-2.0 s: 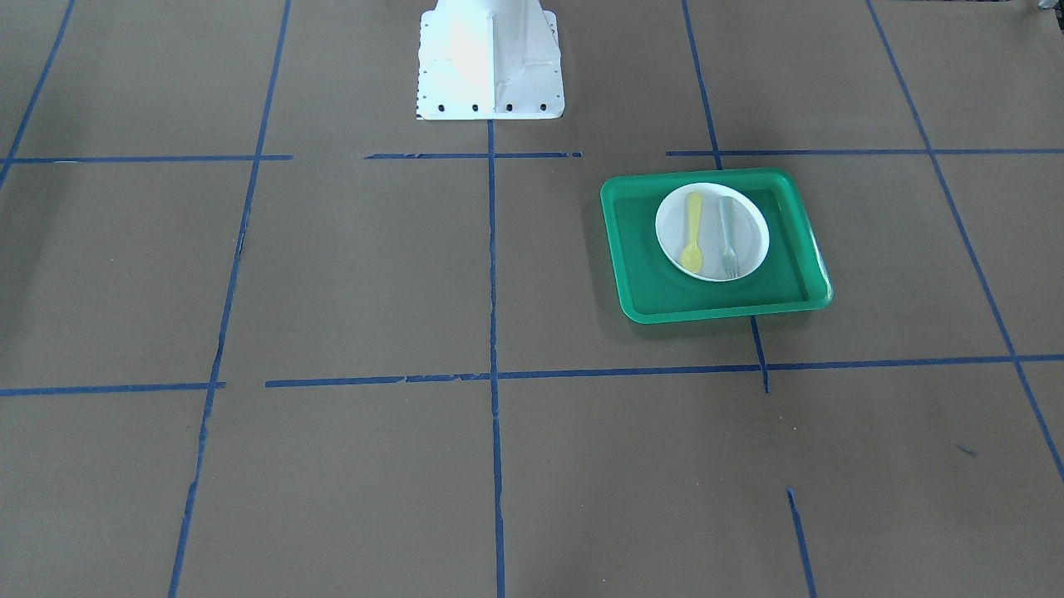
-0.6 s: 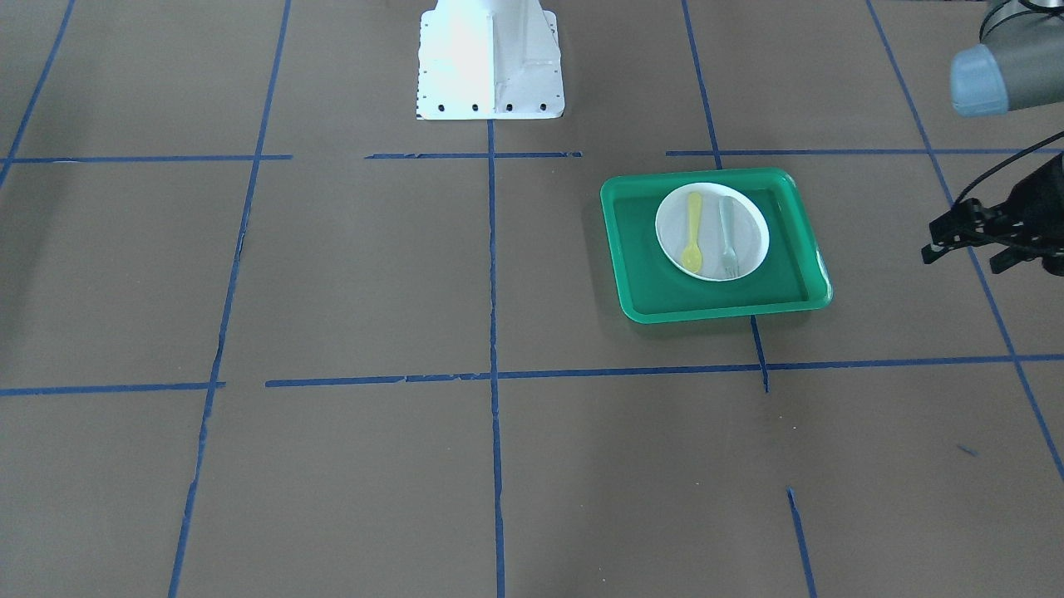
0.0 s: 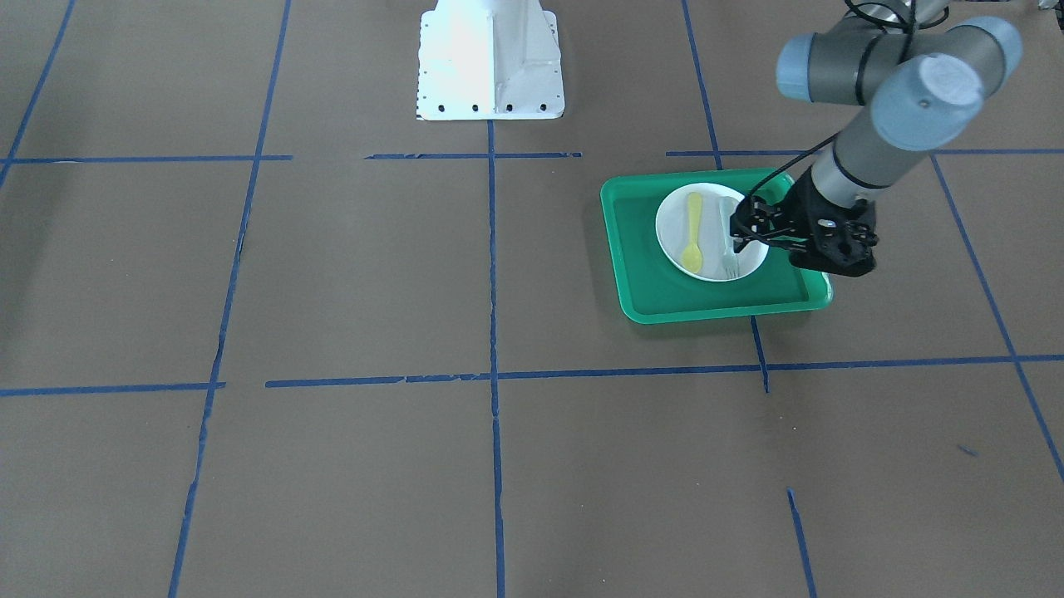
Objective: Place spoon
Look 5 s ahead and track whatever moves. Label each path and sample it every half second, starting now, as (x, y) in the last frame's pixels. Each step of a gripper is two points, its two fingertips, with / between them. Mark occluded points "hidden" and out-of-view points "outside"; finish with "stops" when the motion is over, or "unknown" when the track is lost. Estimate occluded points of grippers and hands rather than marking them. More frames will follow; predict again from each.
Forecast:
yellow plastic spoon: (693, 234) (693, 234) (693, 234) (693, 234) (693, 234) (693, 234) (681, 236) (666, 238) (651, 241) (647, 246) (643, 251)
robot's left gripper: (798, 257)/(739, 247) (735, 240)/(682, 231) (726, 239)/(678, 230) (719, 241)/(676, 233) (715, 240)/(675, 232) (700, 235)/(681, 231) (695, 230)/(686, 228) (682, 216)/(673, 215) (654, 236)/(645, 236) (647, 246)/(638, 246) (657, 246)/(629, 246)

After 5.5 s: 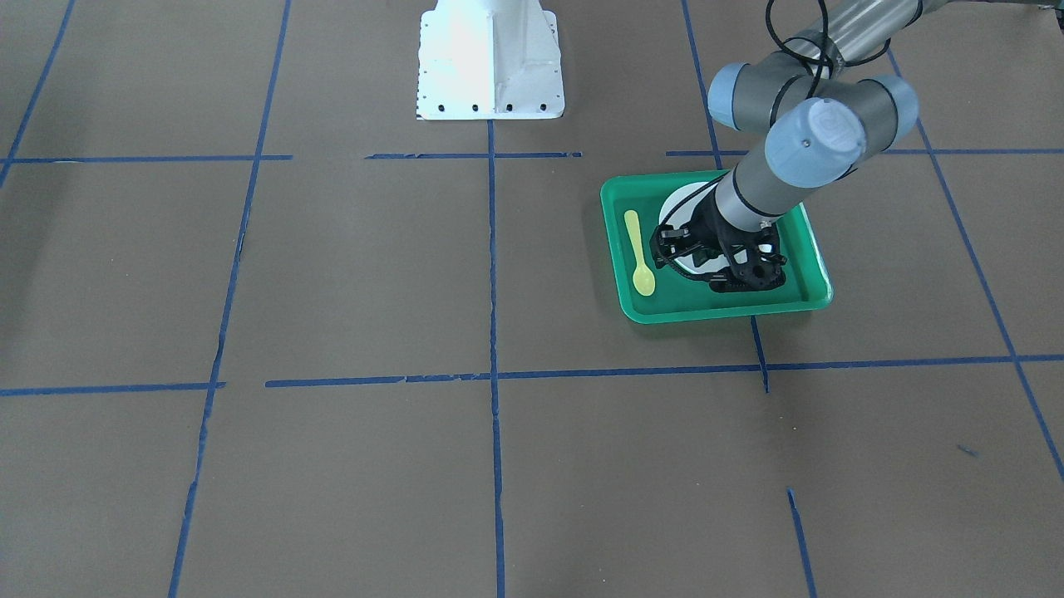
robot's left gripper: (693, 260)/(657, 261) (813, 277)/(775, 276) (990, 279)/(948, 273) outside outside outside outside outside outside outside outside

